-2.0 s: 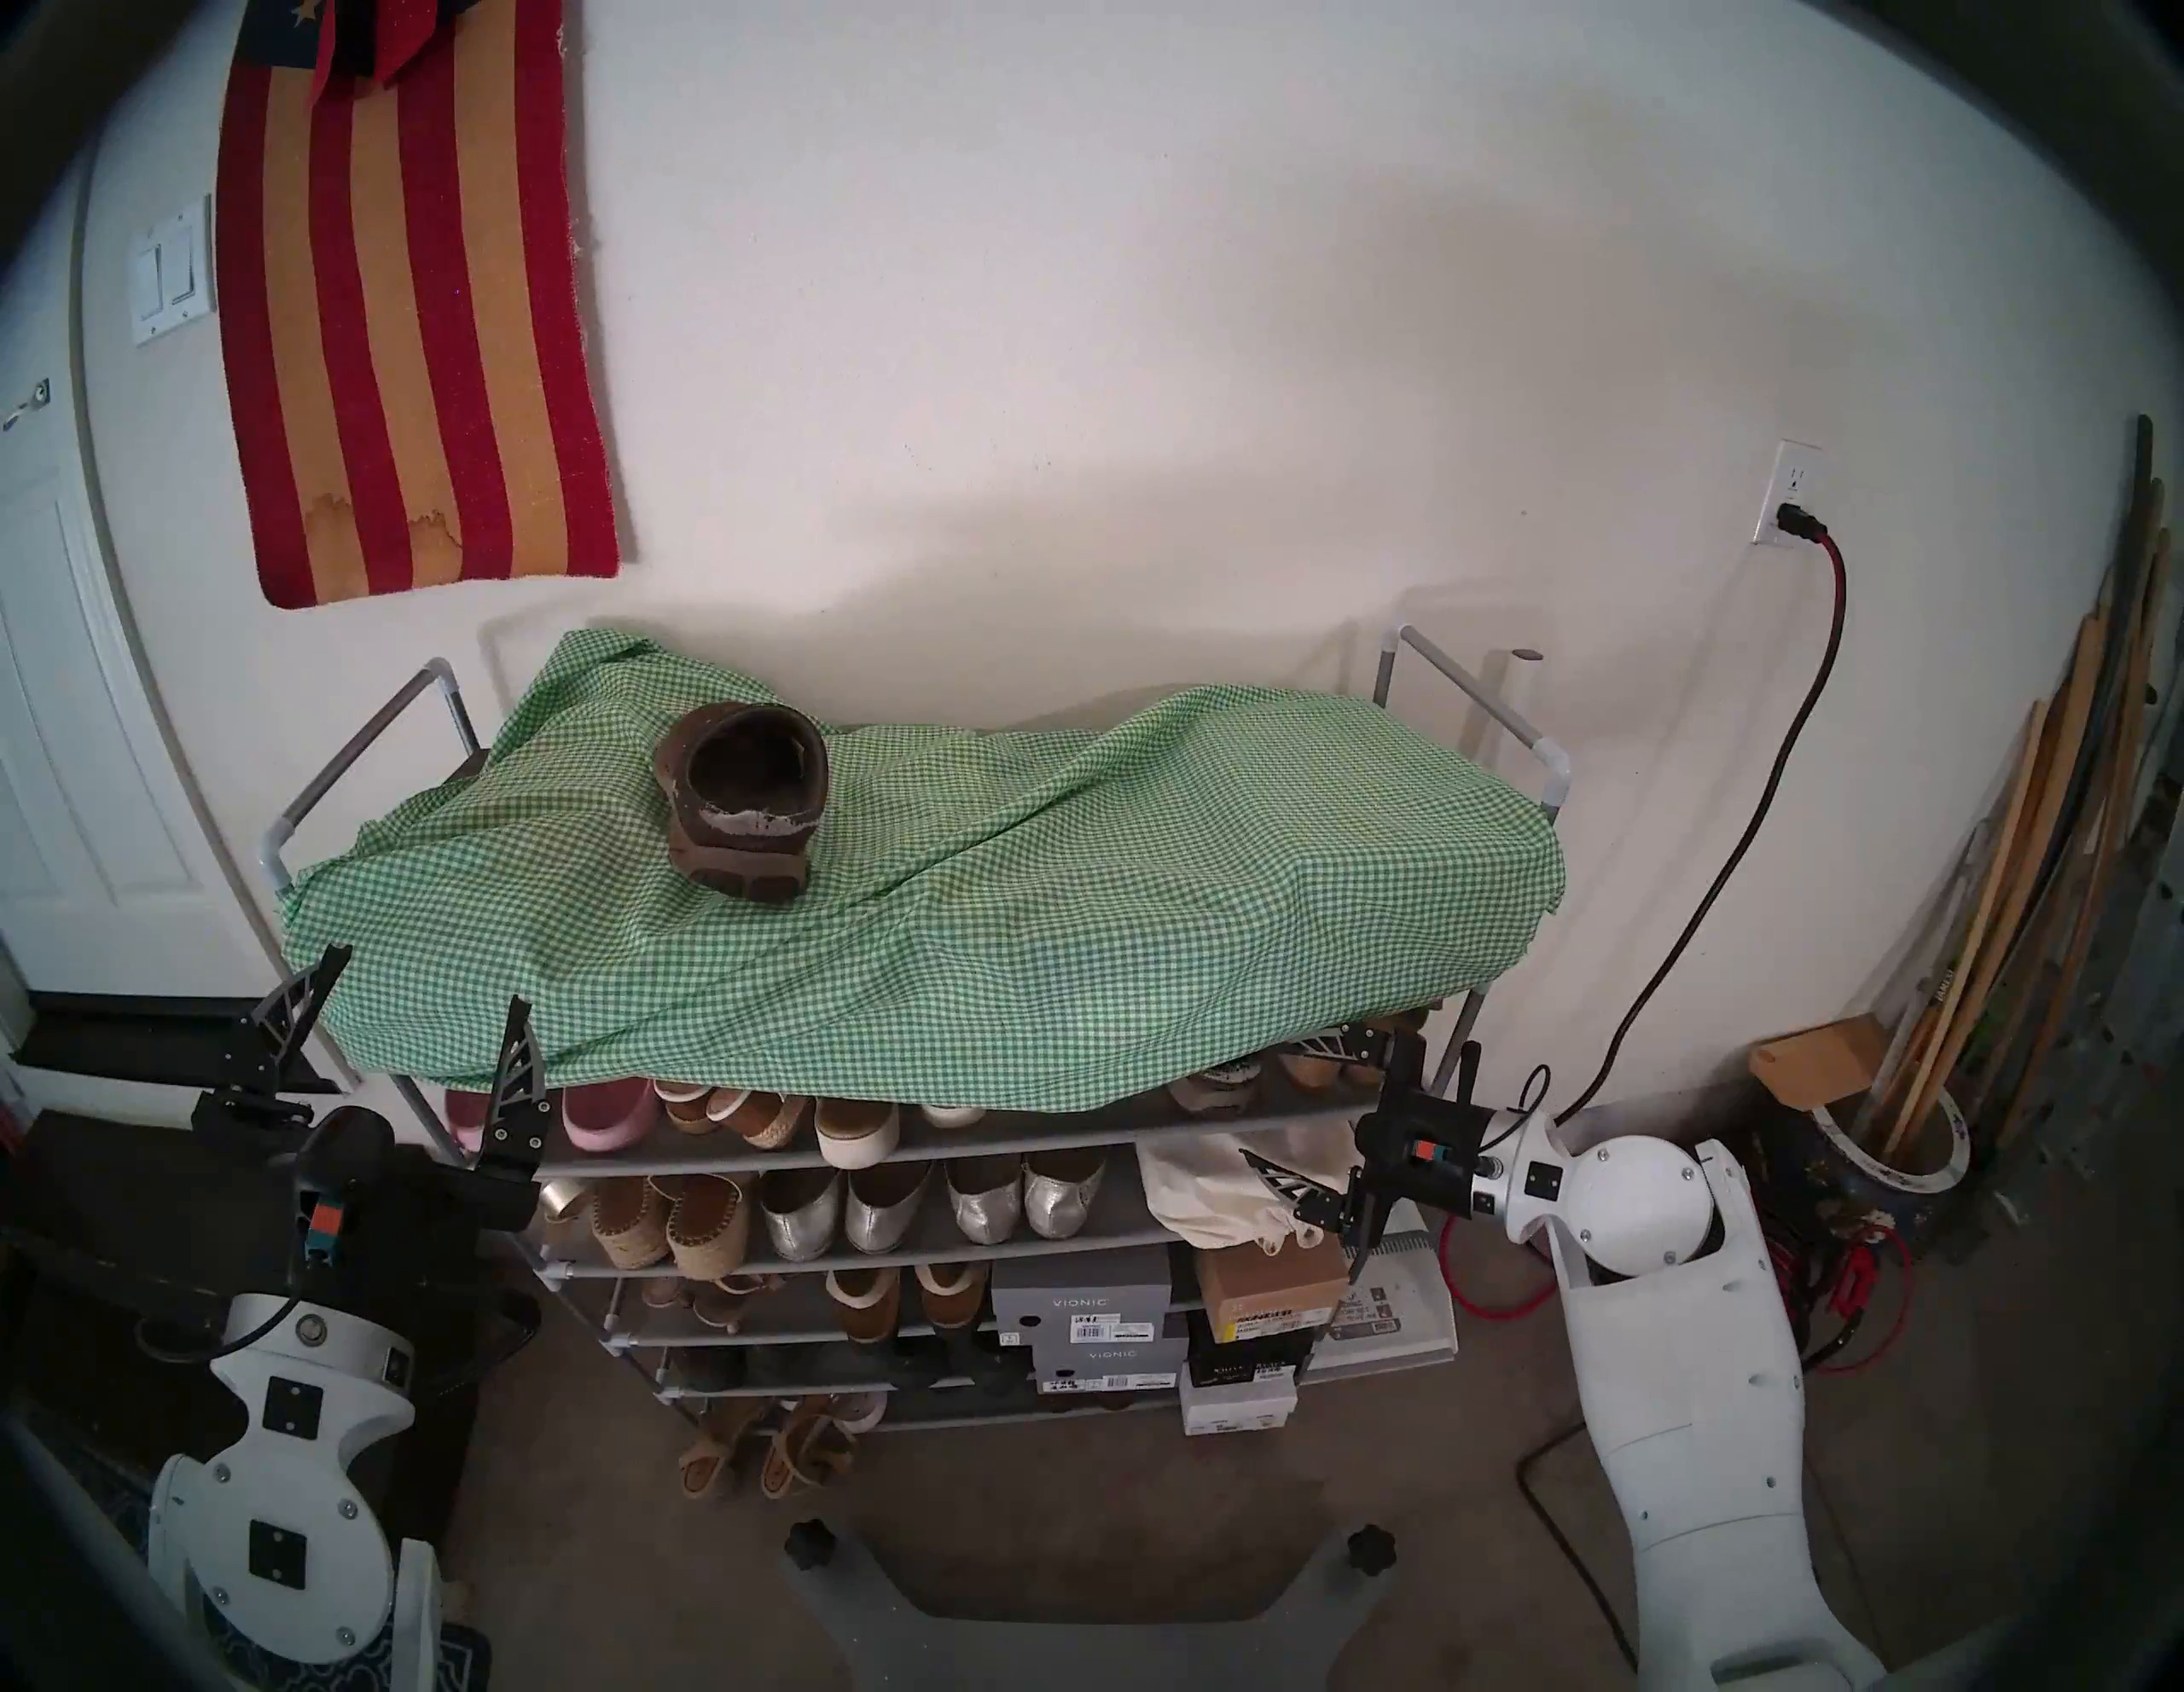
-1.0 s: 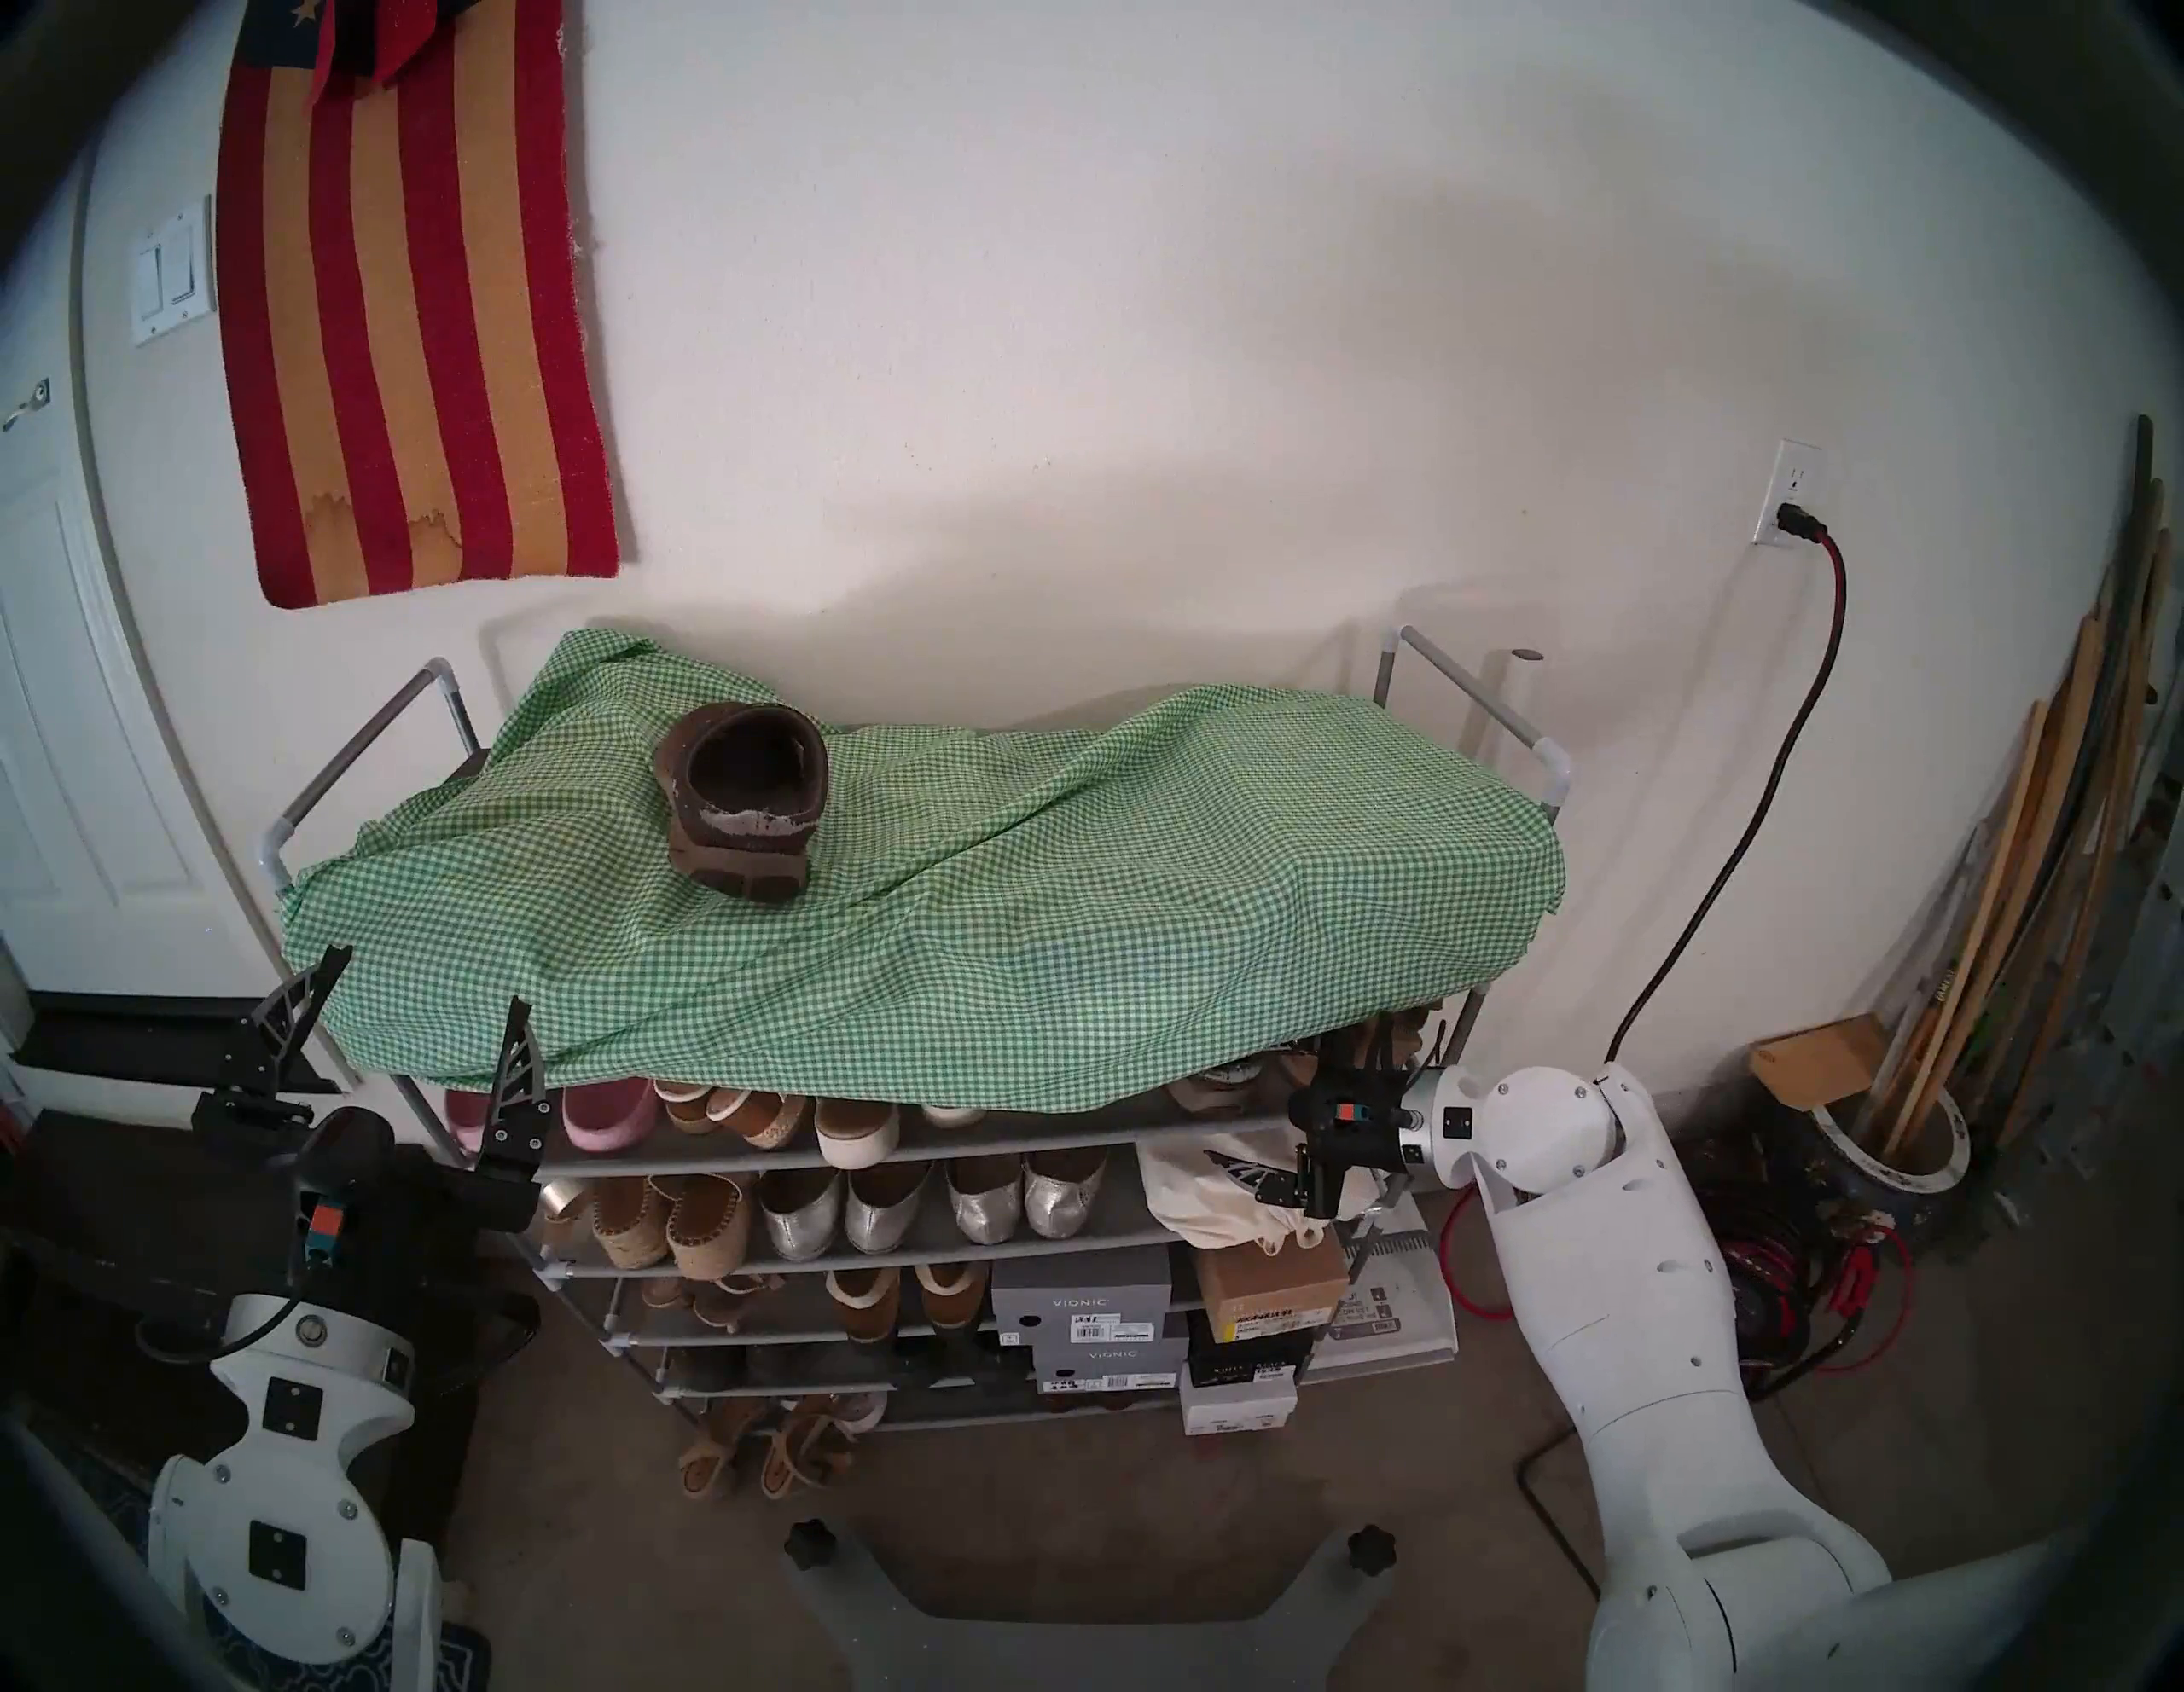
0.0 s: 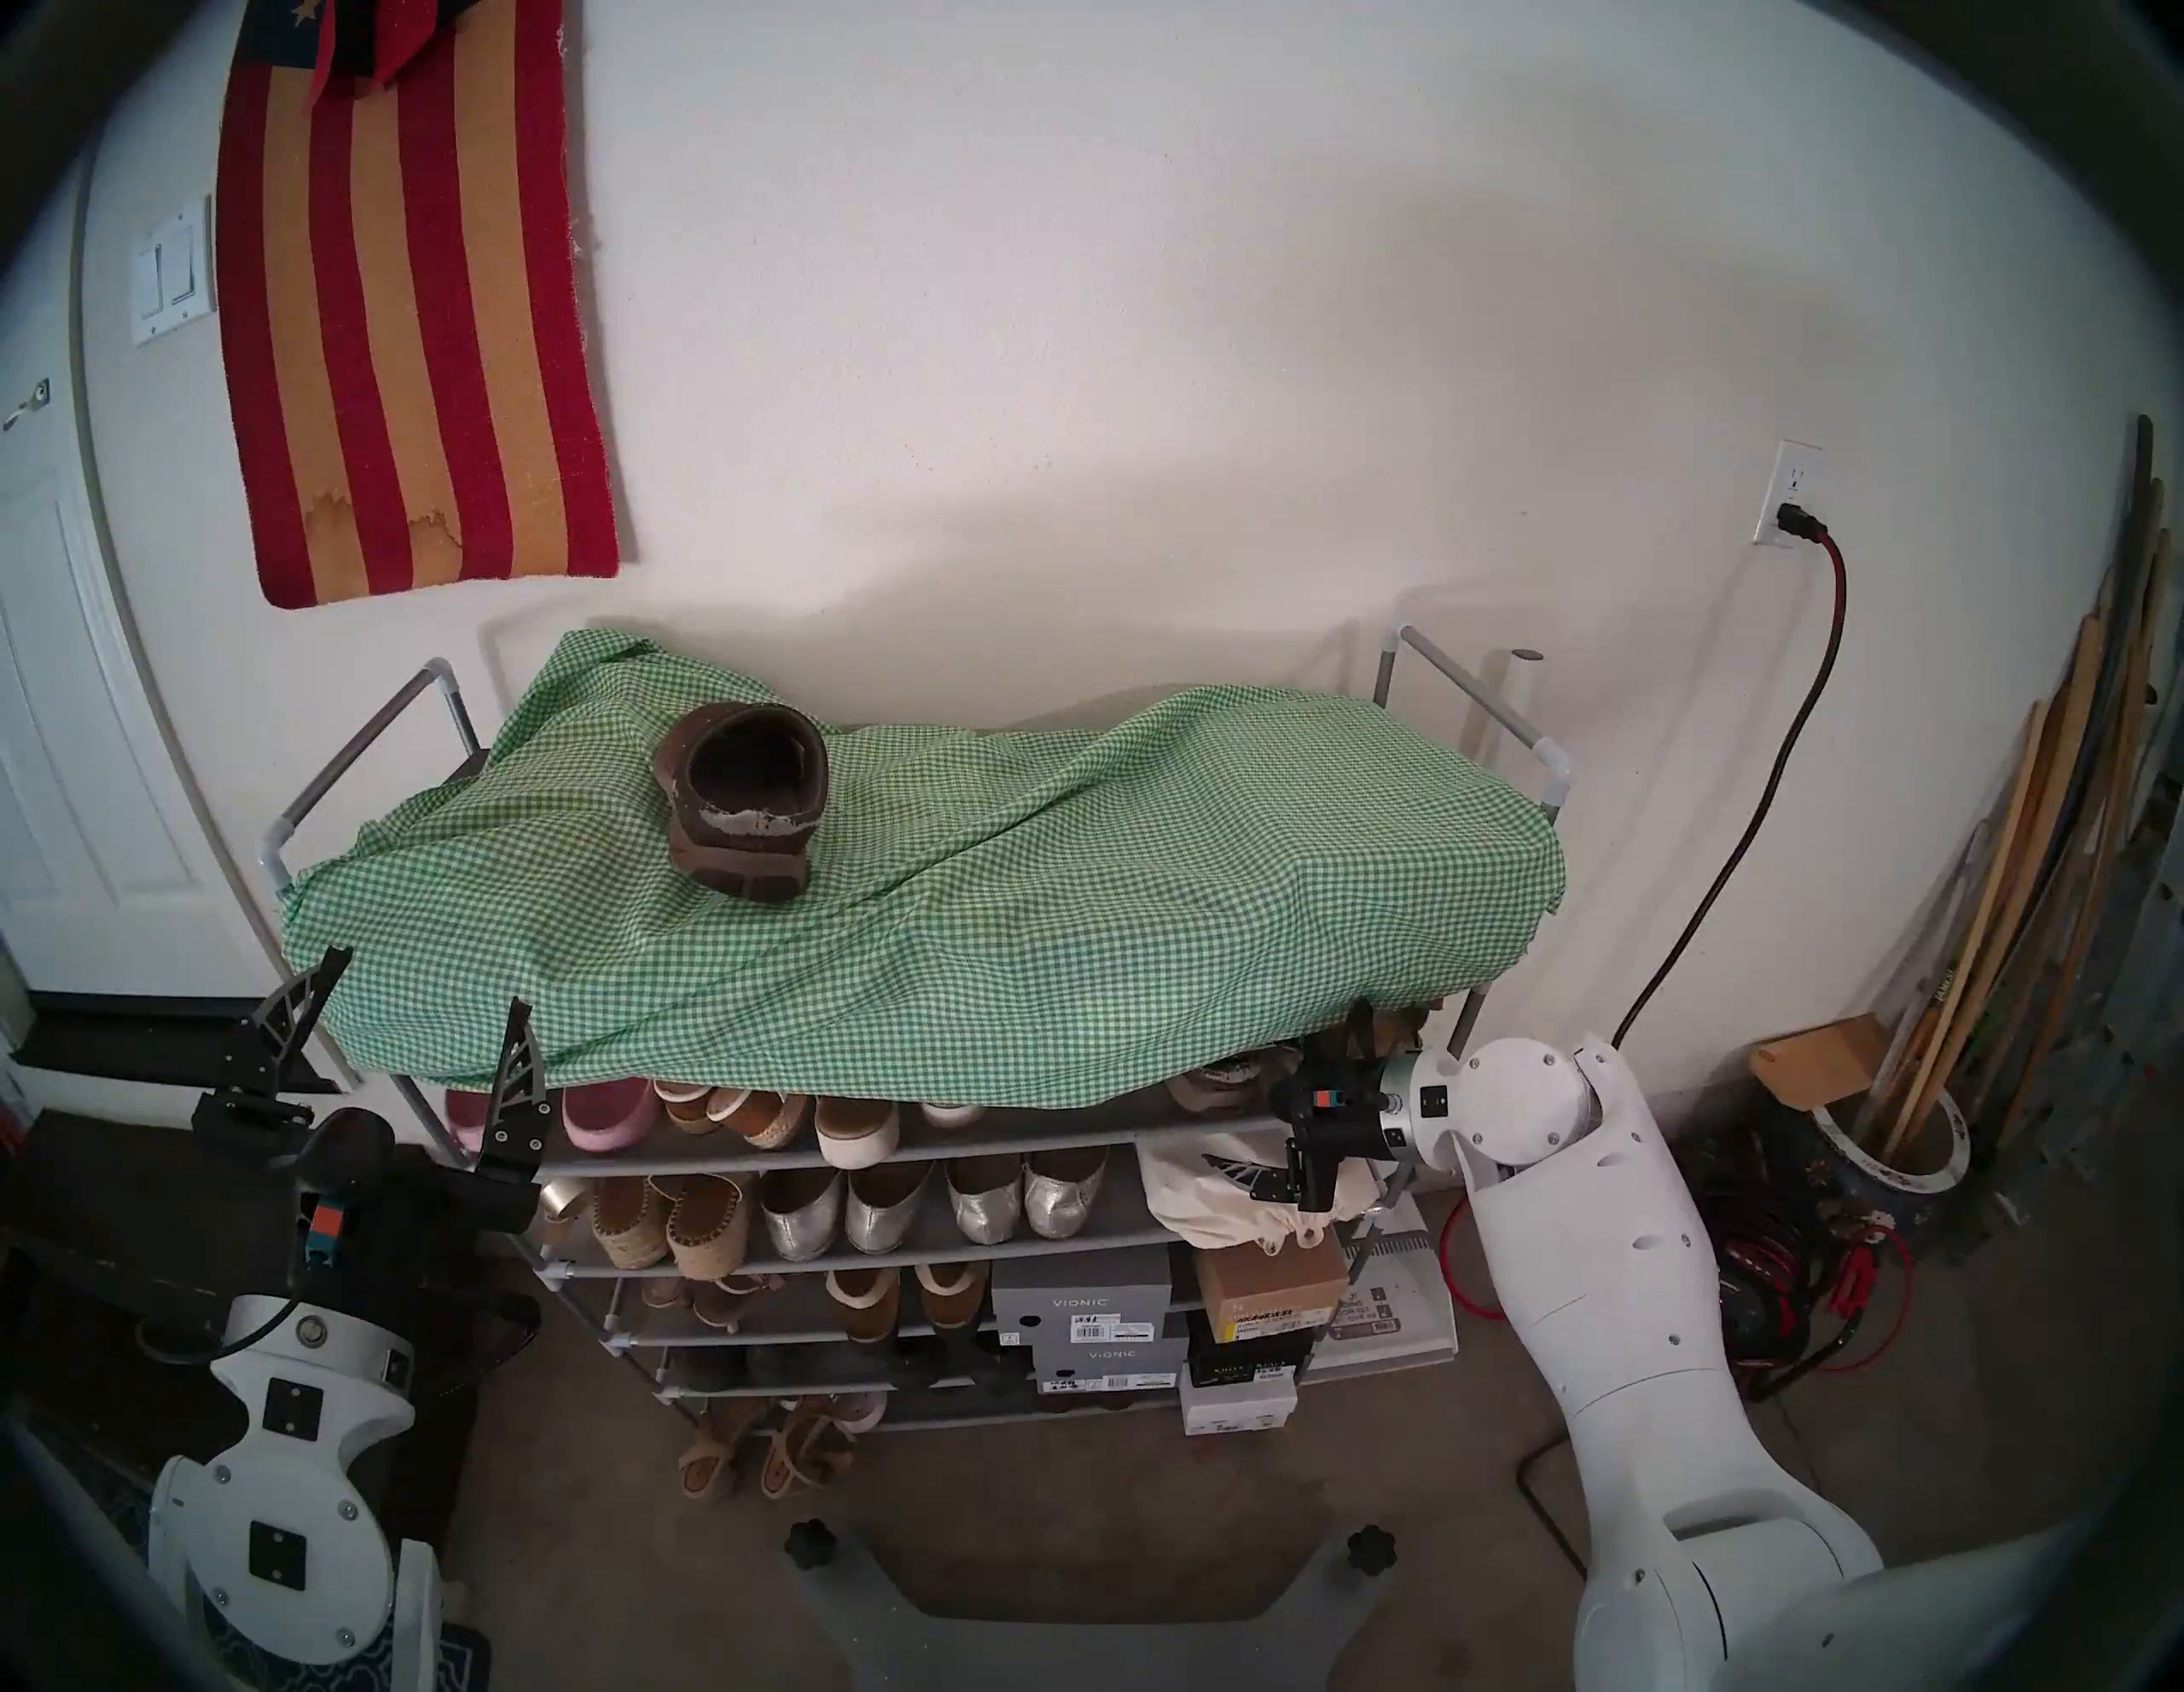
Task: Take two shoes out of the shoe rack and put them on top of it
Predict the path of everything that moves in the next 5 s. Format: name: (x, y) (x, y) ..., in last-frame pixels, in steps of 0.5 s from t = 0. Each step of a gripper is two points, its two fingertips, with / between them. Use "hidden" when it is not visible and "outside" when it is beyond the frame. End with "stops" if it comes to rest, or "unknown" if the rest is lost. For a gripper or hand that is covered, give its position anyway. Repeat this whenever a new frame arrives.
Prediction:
brown slip-on shoe: (1187, 1030) (1188, 1030) (1190, 1030) (1191, 1030) (1188, 1030) (1177, 1030) (1147, 1051) (1096, 1129) (1084, 1093) (1080, 1127) (1086, 1199)
robot's right gripper: (1211, 1055)/(1206, 1150) (1229, 1067)/(1221, 1159) (1245, 1069)/(1234, 1159) (1248, 1057)/(1236, 1146) (1226, 1036)/(1215, 1125) (1203, 1066)/(1197, 1115) (1203, 1078)/(1199, 1114) (1209, 1081)/(1207, 1096) (1219, 1061)/(1218, 1065) (1188, 1153)/(1188, 1157) (1166, 1254)/(1167, 1258)

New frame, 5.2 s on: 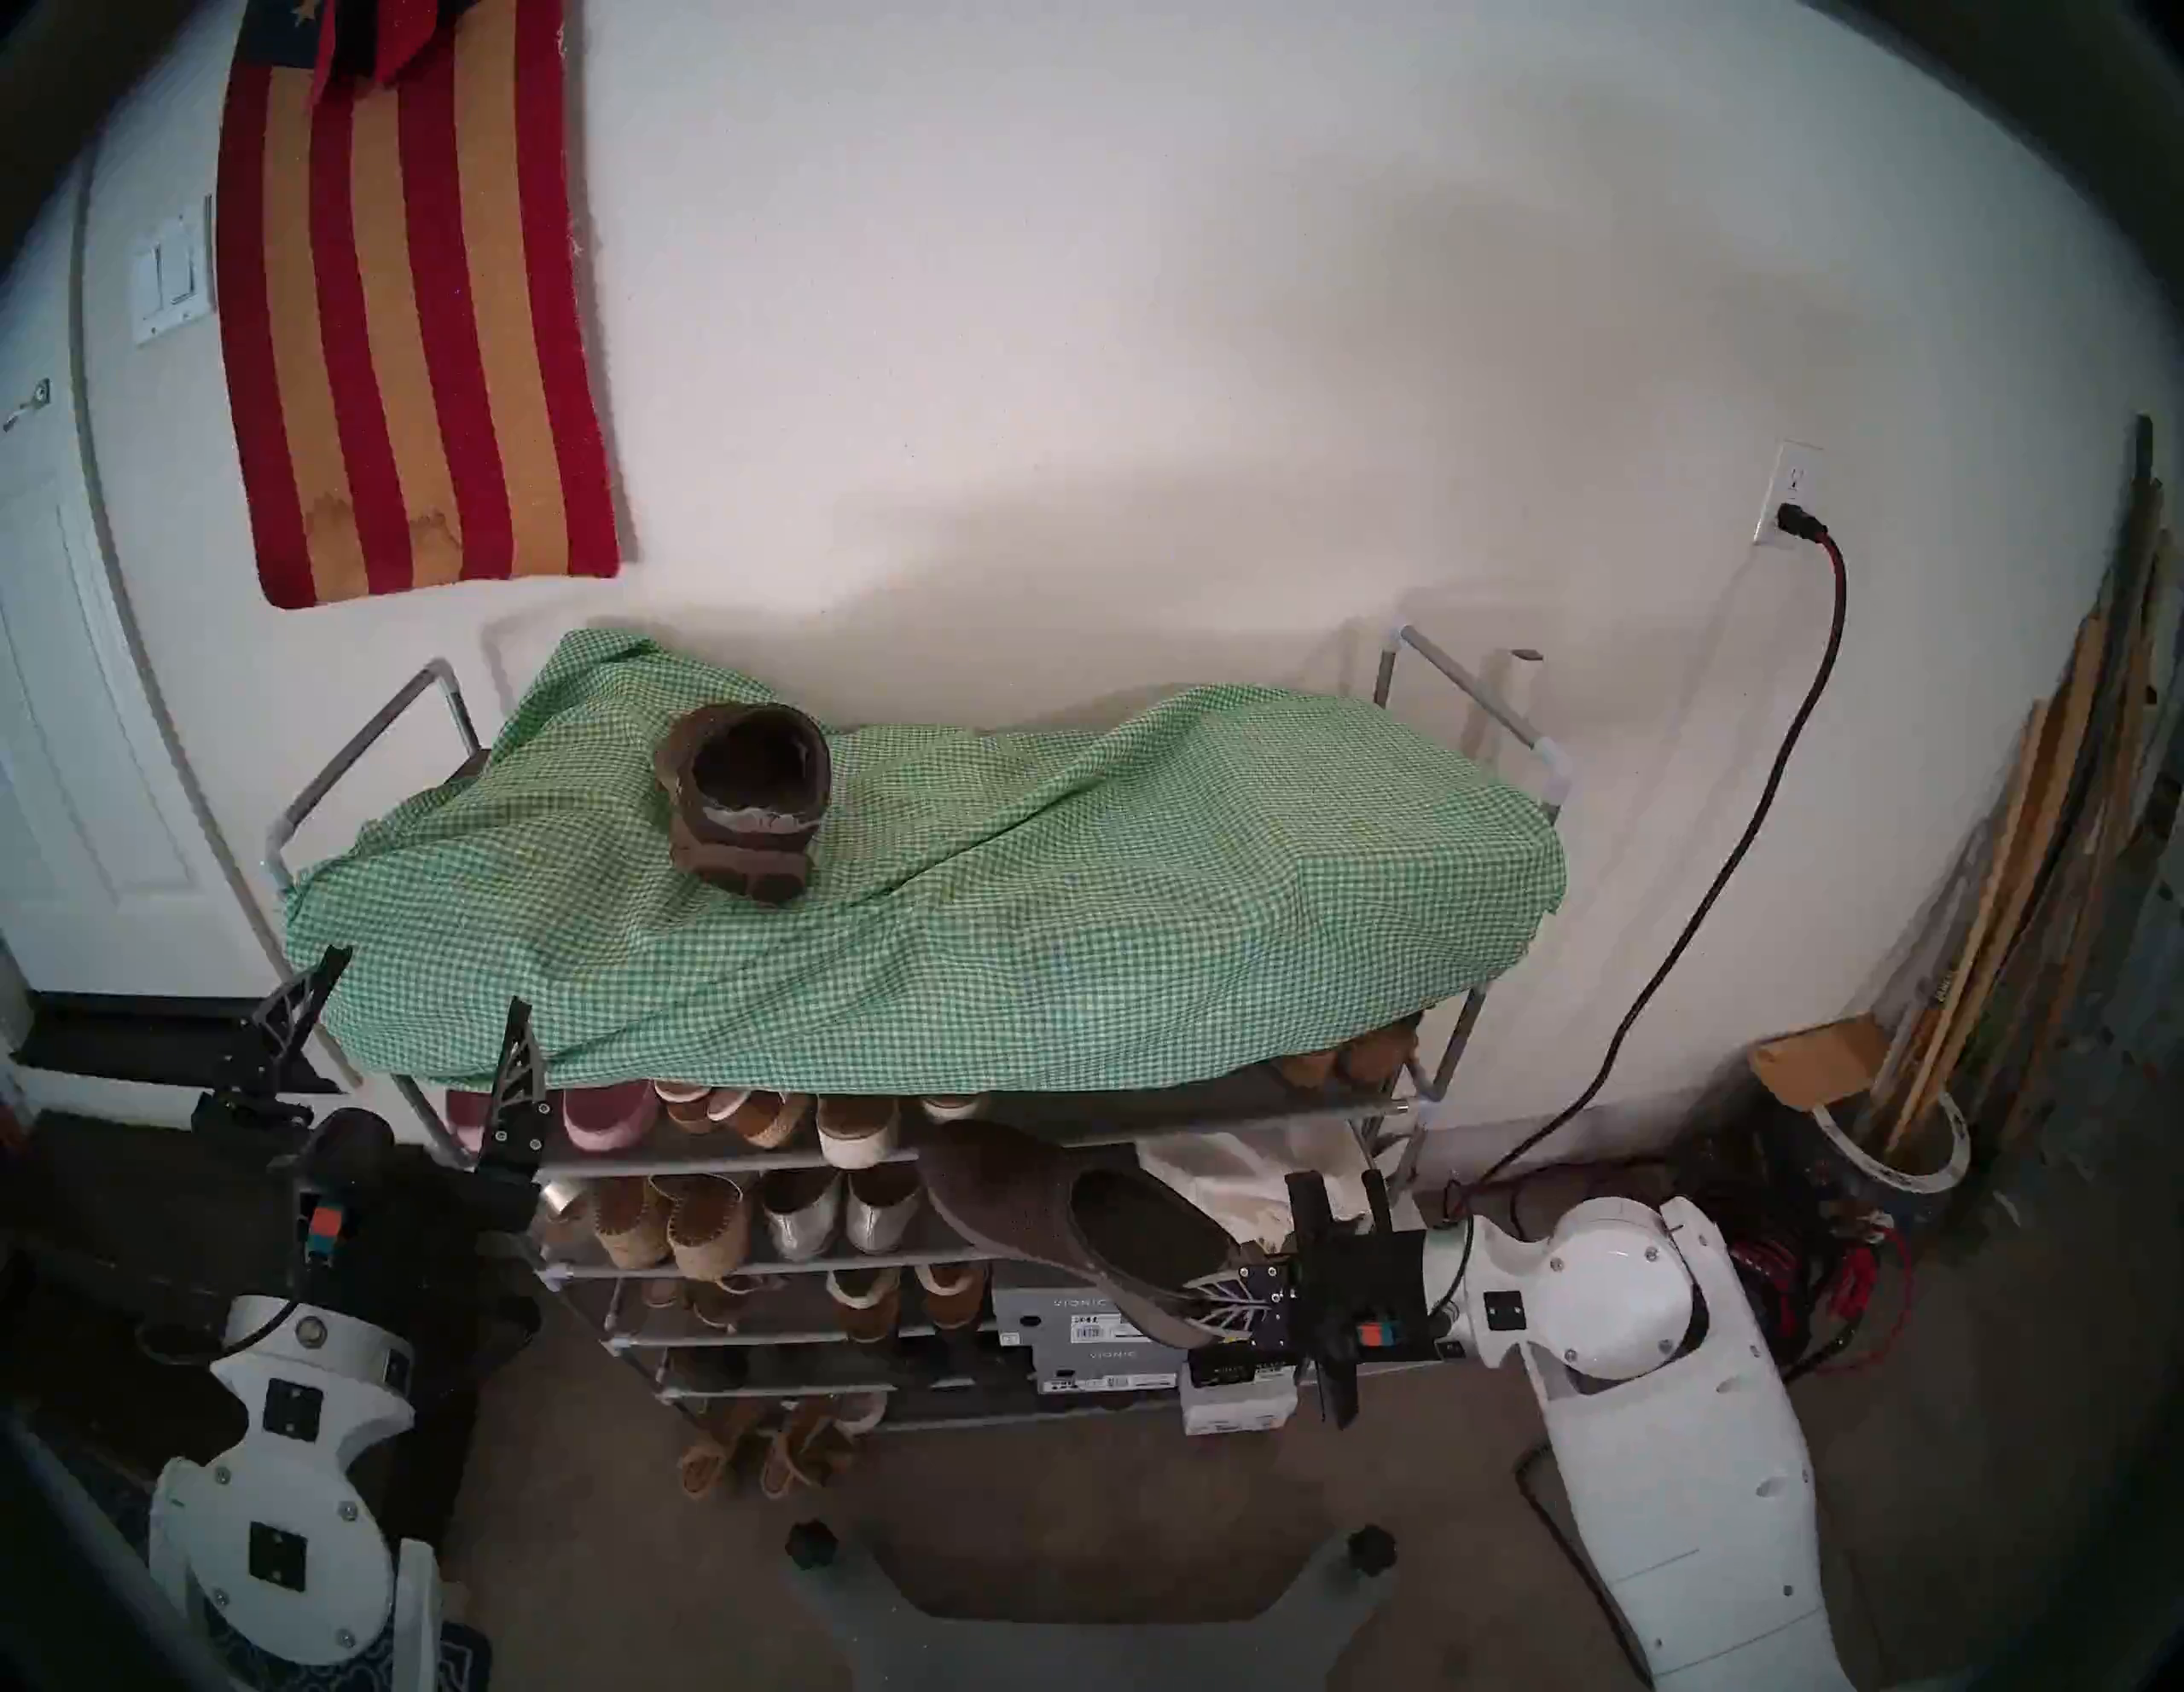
brown slip-on shoe: (1089, 1228) (1080, 1271) (1090, 1312) (1109, 1234) (1167, 1062) (1192, 860) (1215, 732) (1215, 714) (1201, 731) (1191, 743) (1184, 750)
robot's right gripper: (1175, 1286)/(1176, 1291) (1198, 1336)/(1199, 1341) (1250, 1358)/(1251, 1364) (1298, 1275)/(1301, 1281) (1350, 1110)/(1352, 1116) (1361, 898)/(1362, 905) (1339, 757)/(1338, 762) (1301, 740)/(1299, 744) (1284, 691)/(1277, 811) (1348, 607)/(1346, 736) (1429, 509)/(1409, 657)

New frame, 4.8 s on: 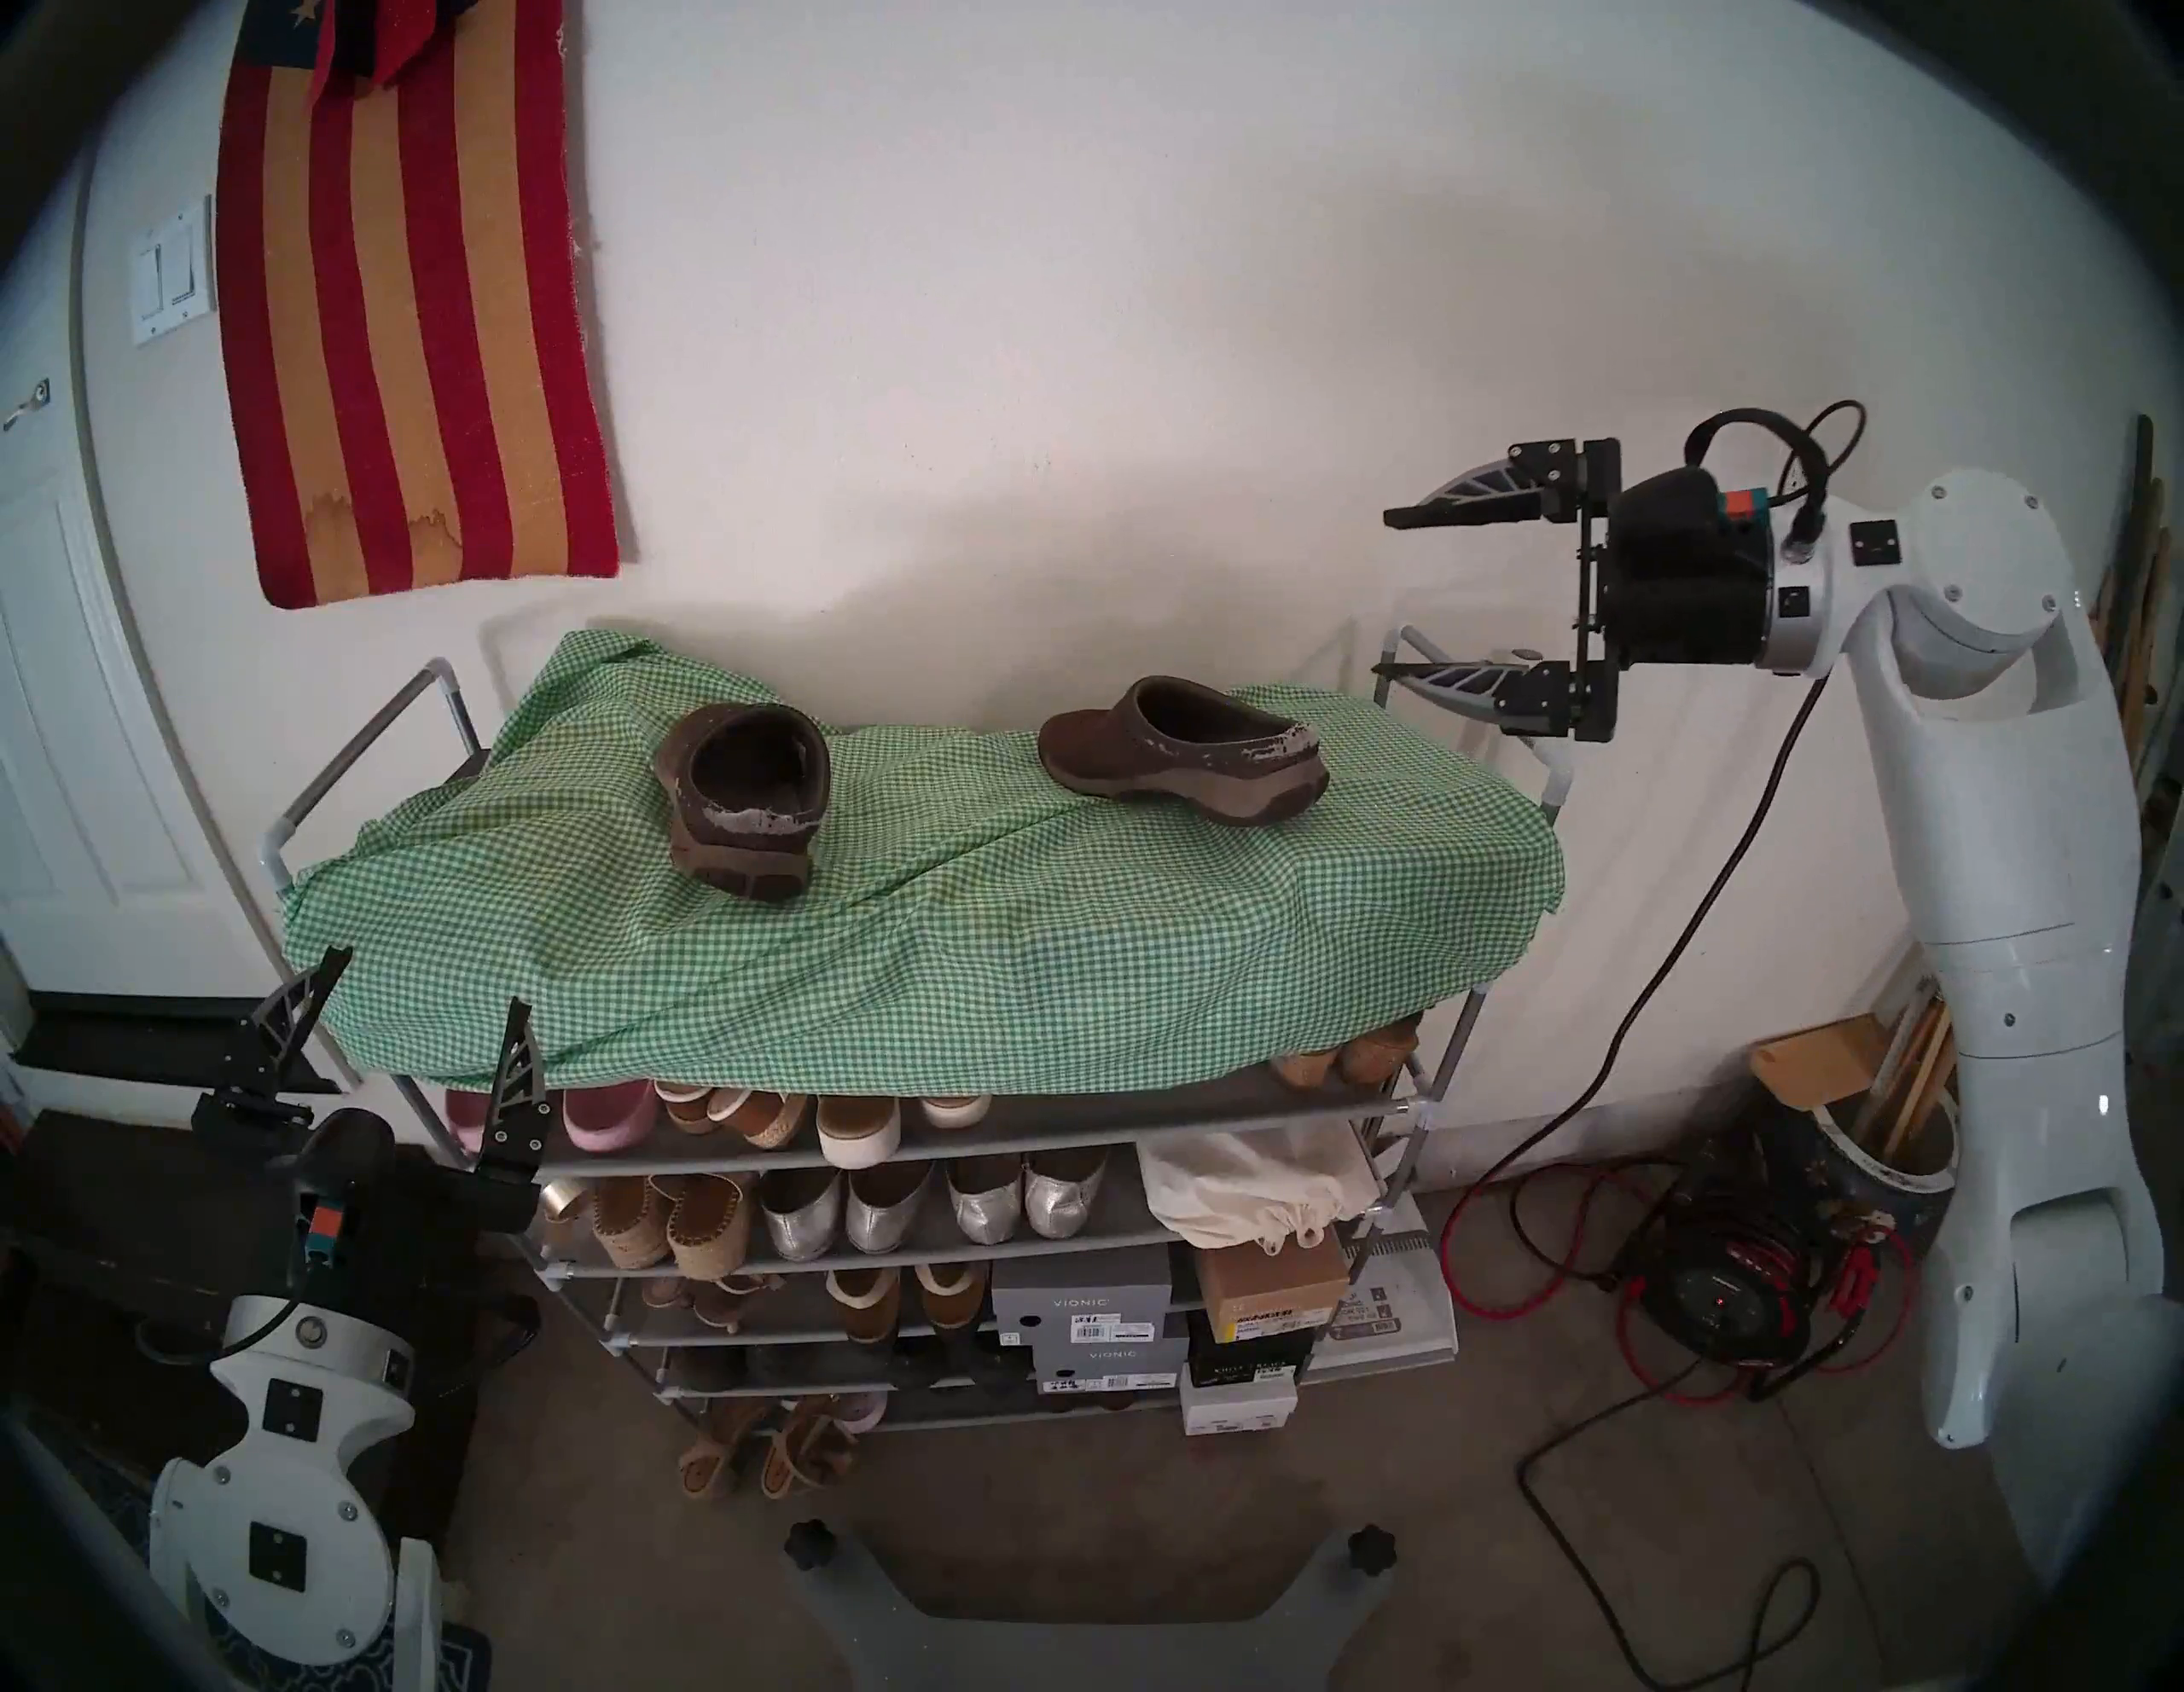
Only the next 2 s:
robot's right gripper: (1407, 521)/(1392, 662) (1438, 532)/(1416, 687) (1460, 626)/(1432, 772) (1427, 780)/(1402, 904) (1397, 867)/(1371, 992)

